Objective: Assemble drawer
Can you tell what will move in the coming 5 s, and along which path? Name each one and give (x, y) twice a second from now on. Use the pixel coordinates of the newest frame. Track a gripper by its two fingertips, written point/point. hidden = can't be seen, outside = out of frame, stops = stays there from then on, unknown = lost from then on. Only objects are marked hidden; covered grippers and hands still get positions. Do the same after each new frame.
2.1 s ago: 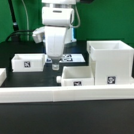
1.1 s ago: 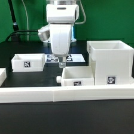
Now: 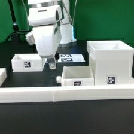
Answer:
white drawer with knob: (77, 78) (77, 78) (77, 78) (77, 77) (76, 77) (74, 77) (76, 77) (78, 77) (79, 77) (79, 77) (81, 77)
gripper: (53, 67)/(56, 60) (68, 67)/(68, 59) (70, 75)/(70, 67) (69, 75)/(69, 72) (68, 73)/(68, 72) (66, 72)/(66, 72) (67, 73)/(66, 73) (69, 73)/(69, 72) (70, 73)/(70, 72) (70, 73)/(70, 73) (73, 73)/(73, 73)

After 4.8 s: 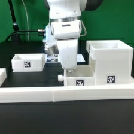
white drawer with knob: (79, 77) (83, 77) (87, 77) (87, 77) (87, 77) (87, 77) (87, 77) (89, 77) (98, 77) (103, 76) (104, 77)
gripper: (70, 73)/(70, 73) (76, 73)/(76, 72) (77, 70)/(76, 67) (64, 62)/(63, 56) (57, 66)/(57, 59) (58, 70)/(56, 62) (57, 75)/(55, 66) (60, 79)/(59, 69) (73, 78)/(72, 68) (77, 78)/(77, 68) (79, 78)/(78, 68)

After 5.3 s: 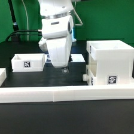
gripper: (68, 74)/(69, 64) (55, 61)/(58, 53) (45, 59)/(50, 51) (36, 55)/(48, 49) (33, 54)/(50, 49) (34, 57)/(52, 55) (31, 61)/(49, 59) (35, 63)/(53, 61) (33, 64)/(50, 63) (40, 64)/(43, 64) (41, 64)/(42, 64)

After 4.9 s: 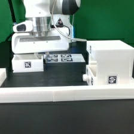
white drawer with knob: (28, 63) (32, 61) (35, 59) (39, 59) (43, 59) (50, 60) (57, 61) (64, 62) (68, 63) (67, 63) (70, 63)
gripper: (41, 64)/(42, 64) (44, 61)/(45, 61) (48, 57)/(49, 57) (45, 58)/(46, 57) (45, 57)/(45, 57) (48, 59)/(48, 58) (49, 60)/(49, 60) (54, 62)/(54, 62) (64, 60)/(64, 60) (65, 60)/(65, 60) (67, 60)/(67, 60)

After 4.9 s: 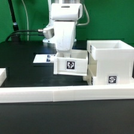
white drawer with knob: (70, 62) (70, 65) (72, 63) (74, 63) (76, 63) (77, 63) (78, 63) (77, 63) (77, 63) (76, 63) (78, 63)
gripper: (67, 60)/(67, 60) (66, 62)/(66, 61) (67, 61)/(68, 61) (68, 60)/(68, 60) (71, 60)/(71, 60) (71, 60)/(71, 60) (71, 61)/(71, 60) (69, 61)/(69, 60) (69, 61)/(68, 60) (67, 61)/(67, 61) (69, 61)/(68, 60)

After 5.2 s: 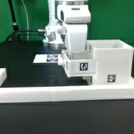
white drawer with knob: (80, 63) (79, 63) (79, 63) (79, 64) (78, 64) (78, 64) (82, 63) stops
gripper: (70, 61)/(70, 60) (70, 61)/(70, 61) (73, 61)/(73, 60) (72, 61)/(71, 61) (71, 61)/(71, 61) (69, 61)/(69, 61) (73, 61)/(73, 61) (73, 61)/(73, 61) (78, 59)/(74, 53) (63, 54)/(59, 47) (58, 58)/(55, 51)

